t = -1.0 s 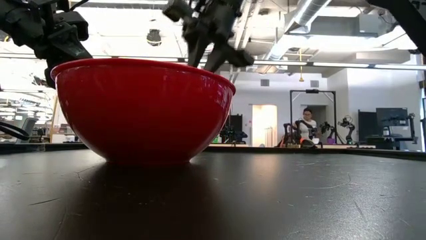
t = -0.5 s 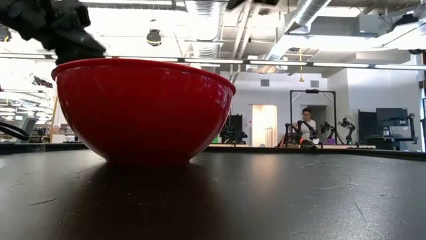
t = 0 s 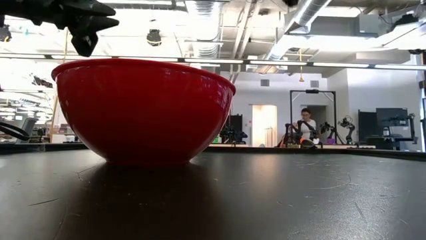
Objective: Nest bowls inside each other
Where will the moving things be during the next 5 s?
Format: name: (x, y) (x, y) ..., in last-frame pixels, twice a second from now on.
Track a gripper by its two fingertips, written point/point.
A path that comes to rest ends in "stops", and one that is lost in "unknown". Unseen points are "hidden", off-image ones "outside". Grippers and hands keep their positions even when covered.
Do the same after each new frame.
left gripper: (116, 12)/(119, 23) (123, 28)/(124, 37) (126, 41)/(127, 49) (120, 49)/(120, 54) (109, 57)/(108, 60) stops
right gripper: outside outside (331, 52)/(328, 57) (332, 53)/(329, 59) (333, 69)/(330, 75) (333, 75)/(330, 80) stops

